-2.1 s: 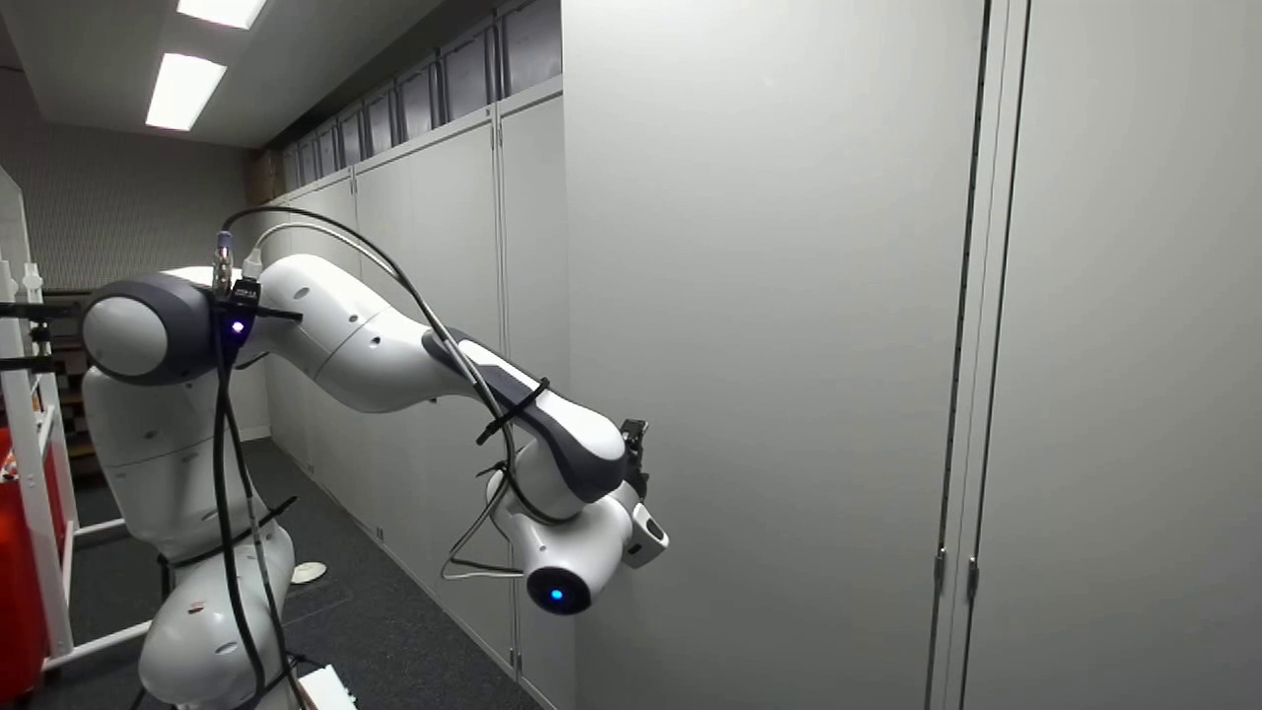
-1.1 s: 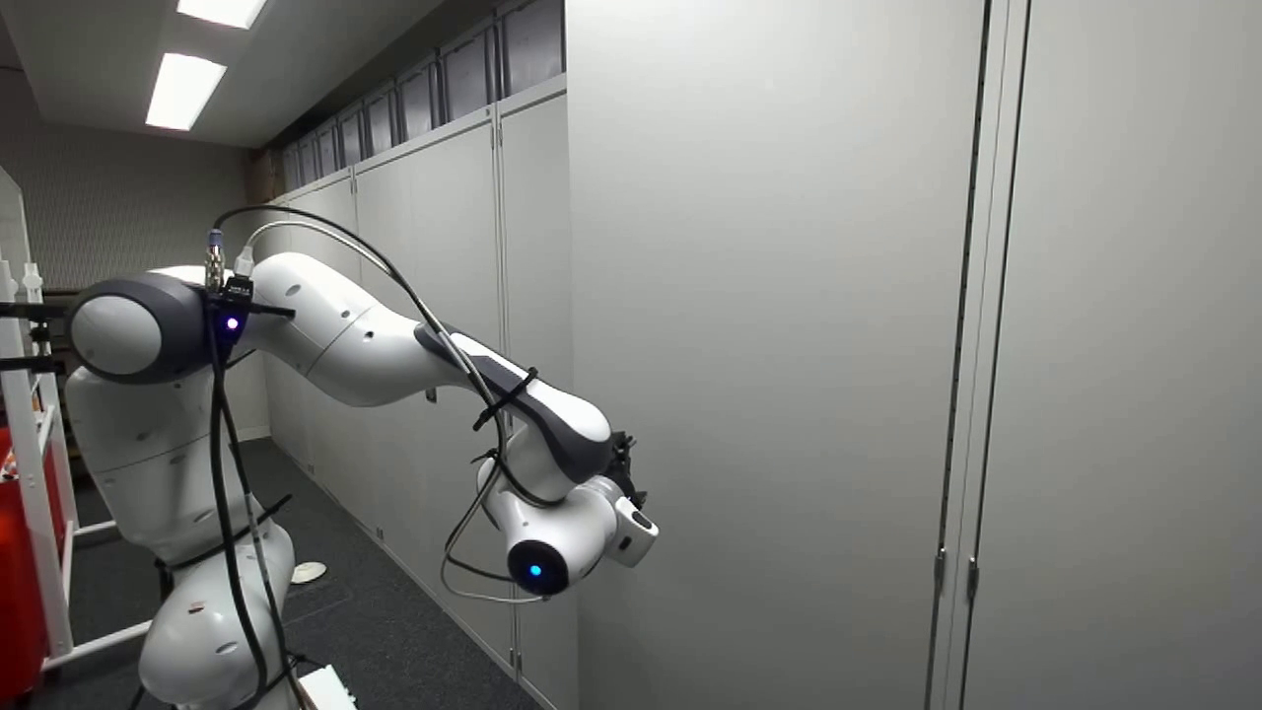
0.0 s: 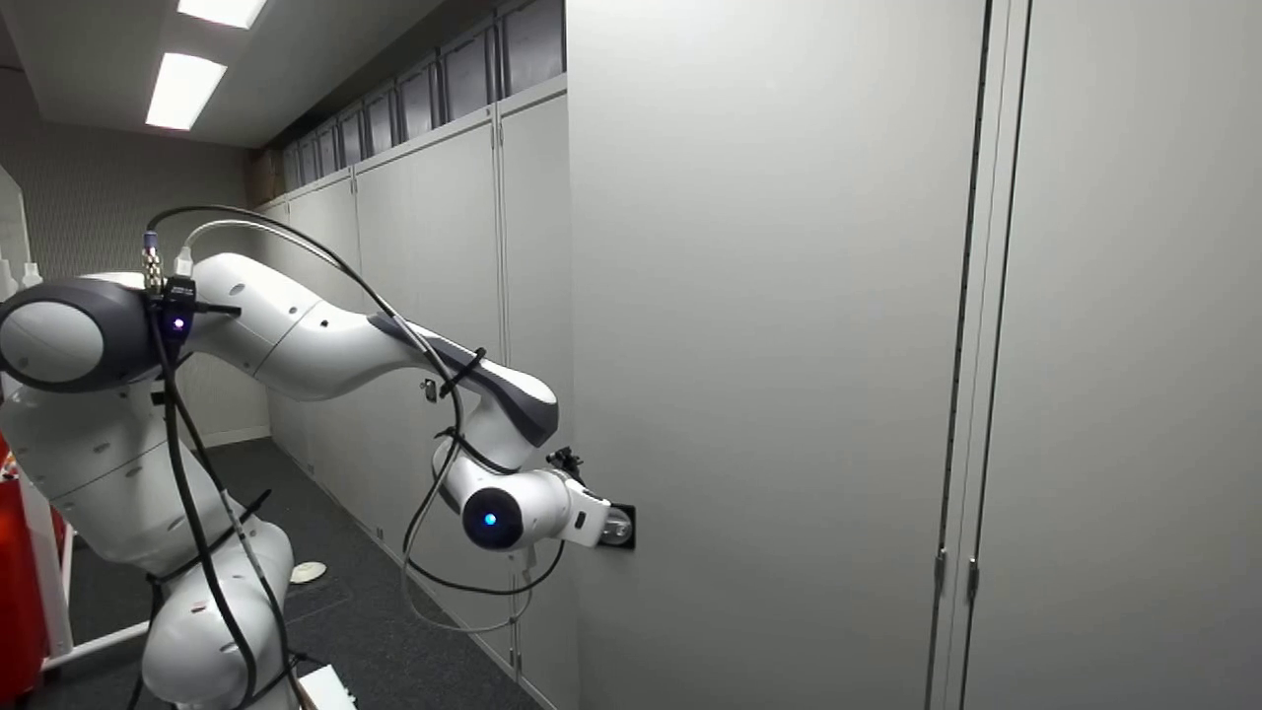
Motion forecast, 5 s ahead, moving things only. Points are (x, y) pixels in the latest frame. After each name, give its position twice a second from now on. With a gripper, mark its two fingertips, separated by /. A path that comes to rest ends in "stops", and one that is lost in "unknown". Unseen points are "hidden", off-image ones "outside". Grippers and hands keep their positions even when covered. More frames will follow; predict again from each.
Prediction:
gripper: (597, 514)/(579, 468) (582, 516)/(562, 471) (575, 513)/(554, 470) (565, 508)/(542, 468) (552, 500)/(527, 464) (538, 497)/(513, 464) (529, 497)/(504, 466) (523, 485)/(499, 458) (530, 473)/(507, 451) (540, 460)/(519, 443) (541, 455)/(521, 439)

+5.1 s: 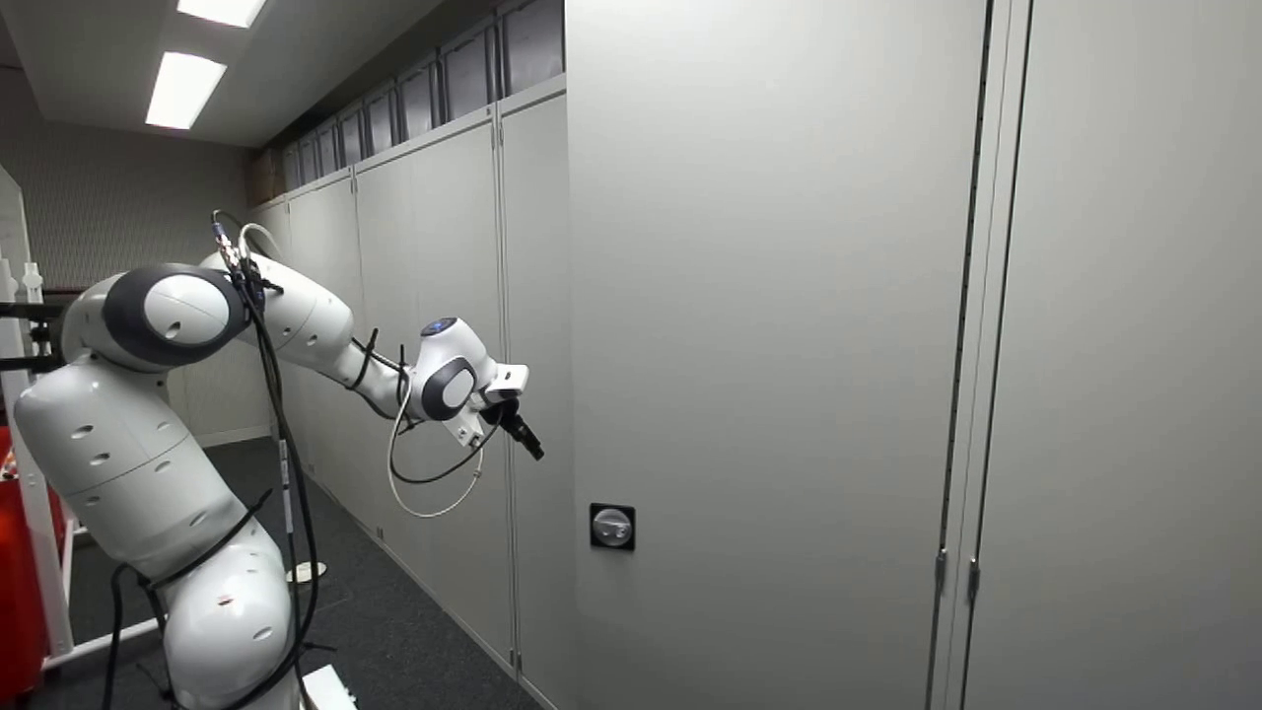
gripper: (541, 455)/(521, 438) (540, 448)/(523, 431) (544, 441)/(530, 424) (545, 435)/(534, 417) (551, 427)/(543, 407) (555, 424)/(548, 403) (563, 425)/(558, 403) (570, 425)/(565, 404) (575, 426)/(571, 406) (580, 428)/(578, 409) (581, 432)/(580, 413)

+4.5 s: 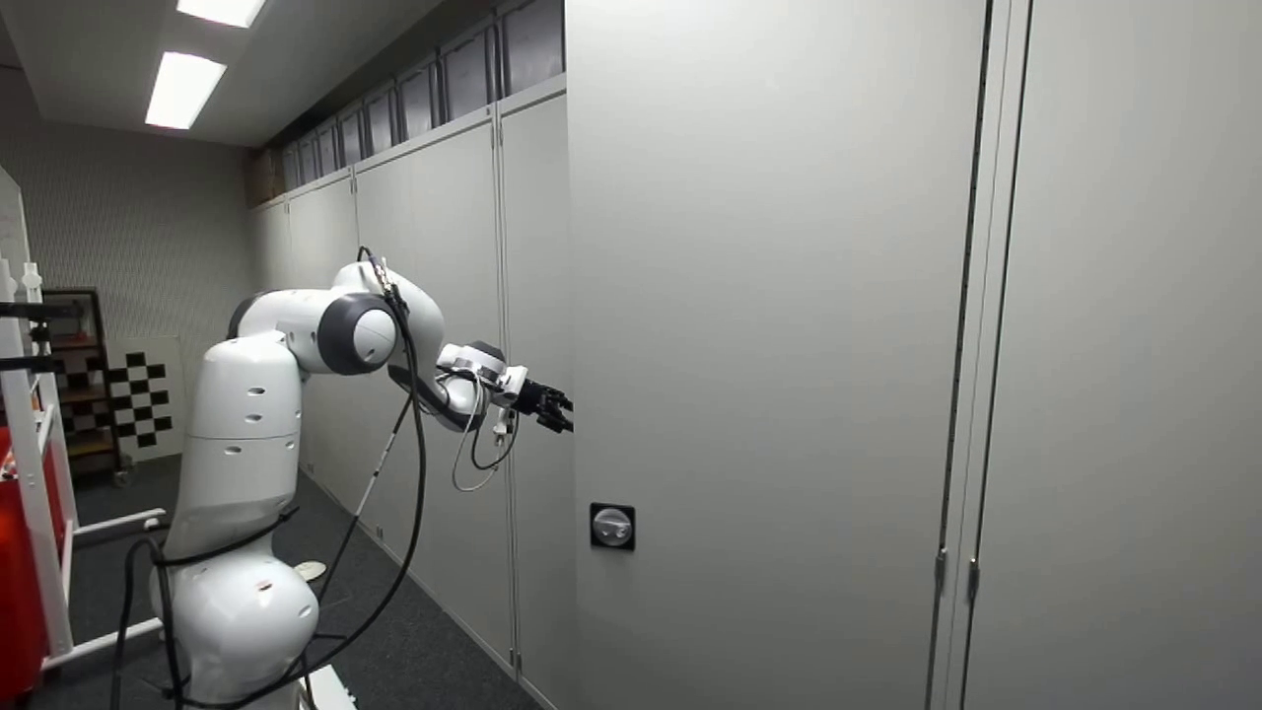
gripper: (581, 428)/(579, 409) (582, 432)/(581, 414) (582, 438)/(584, 420) (586, 442)/(589, 424) (590, 448)/(595, 428) (591, 453)/(596, 434) stops

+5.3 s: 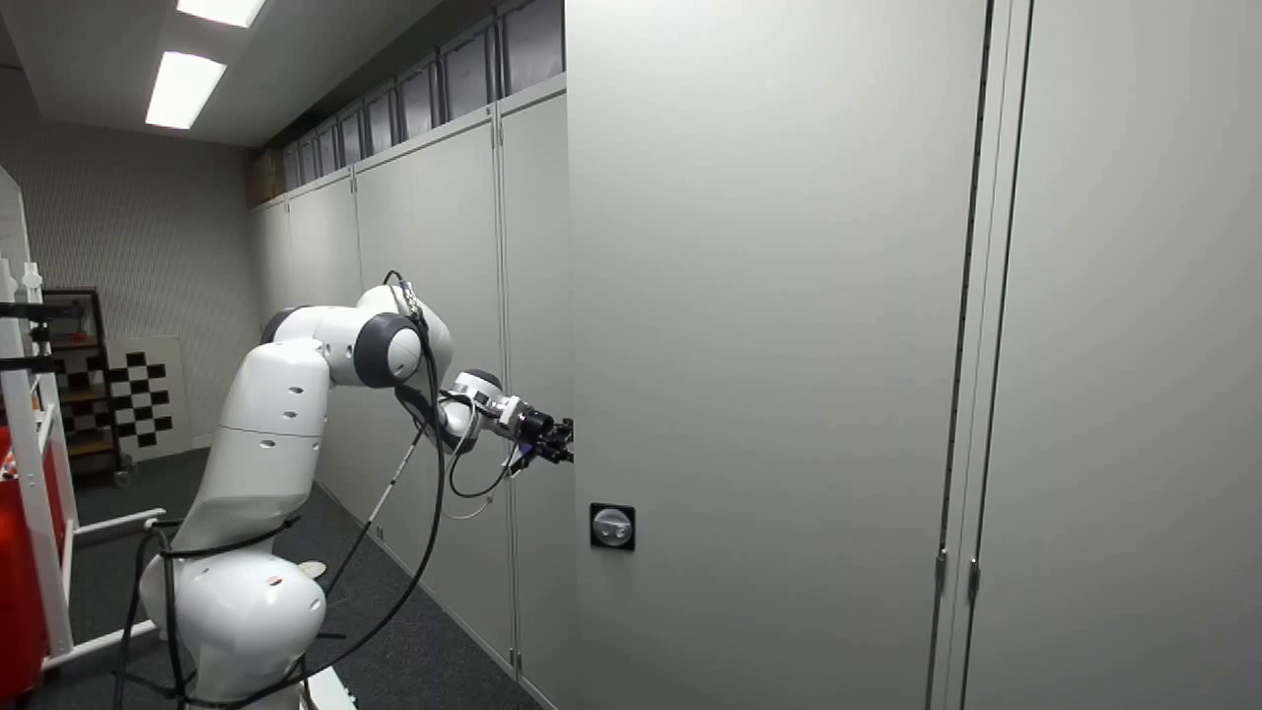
gripper: (585, 459)/(600, 441) (586, 460)/(603, 442) (586, 464)/(605, 446) (586, 463)/(606, 446) (585, 462)/(607, 445) (586, 465)/(609, 448) (586, 473)/(610, 454) (581, 476)/(607, 456) (576, 477)/(602, 457) (571, 487)/(601, 466) (572, 501)/(607, 481)

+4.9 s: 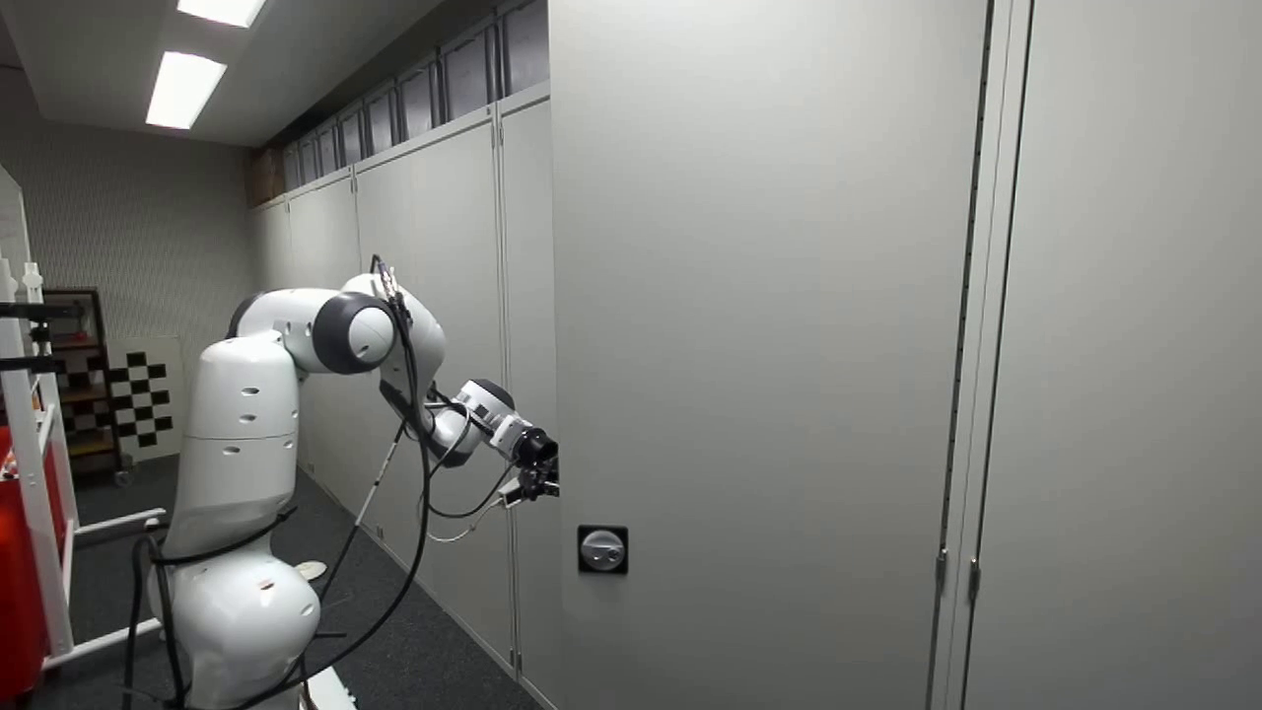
gripper: (571, 498)/(605, 478) (570, 503)/(607, 483) (570, 505)/(607, 485) (567, 508)/(607, 487) (566, 503)/(605, 482) (557, 485)/(591, 464) (551, 466)/(580, 447) (569, 458)/(581, 450) (583, 457)/(583, 457) (590, 461)/(590, 461) (583, 472)/(584, 472)

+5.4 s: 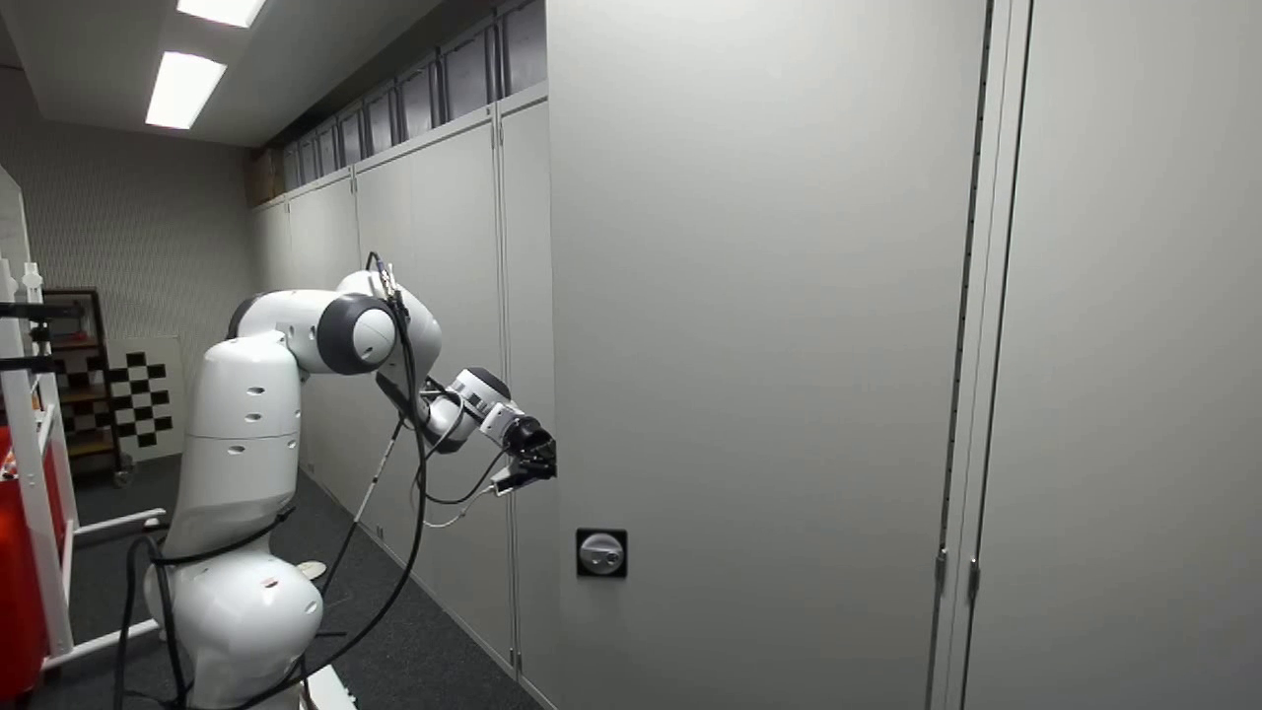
gripper: (576, 480)/(577, 479) (574, 485)/(575, 484) (577, 492)/(578, 492) (576, 496)/(577, 496) (575, 501)/(575, 501) (573, 507)/(574, 507) stops

